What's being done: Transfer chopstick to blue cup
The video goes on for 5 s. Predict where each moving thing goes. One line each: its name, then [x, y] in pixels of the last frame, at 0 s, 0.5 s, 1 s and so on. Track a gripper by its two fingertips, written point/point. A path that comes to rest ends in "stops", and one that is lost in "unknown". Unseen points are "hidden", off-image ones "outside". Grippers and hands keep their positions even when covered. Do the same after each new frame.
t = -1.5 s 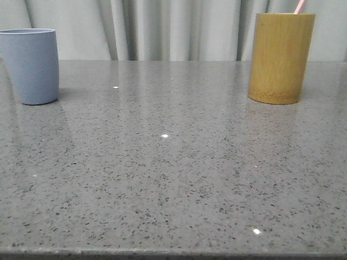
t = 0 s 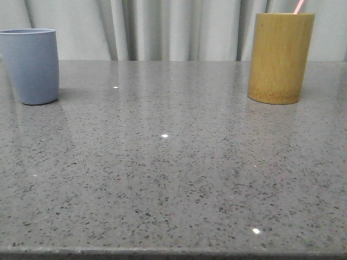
blue cup: [31, 67] [31, 67] [31, 67] [31, 67] [31, 67] [70, 52] [127, 39] [150, 69] [154, 71] stops
left gripper: outside outside outside outside [1, 43]/[19, 40] [40, 37]/[51, 35] [98, 23]/[105, 21] [122, 53]/[130, 51] [125, 52]/[138, 49] [121, 36]/[155, 31] outside

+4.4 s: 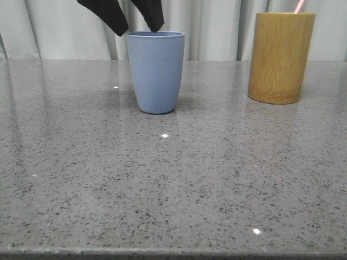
pink chopstick: [293, 21] [293, 21] [293, 21] [293, 21] [293, 21] [293, 21] [293, 21] [293, 21] [293, 21] [295, 20] [305, 10]
bamboo holder: [280, 58] [280, 58] [280, 58] [280, 58] [280, 58] [280, 58] [280, 58] [280, 58] [280, 58] [280, 57] [289, 56]

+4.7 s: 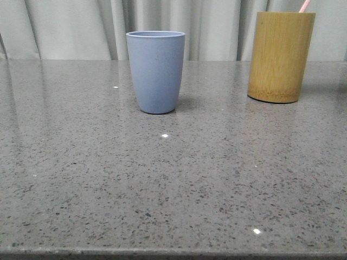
pink chopstick: [297, 19] [310, 3] [256, 12] [203, 21] [160, 29] stops
bamboo holder: [280, 56] [296, 56] stops

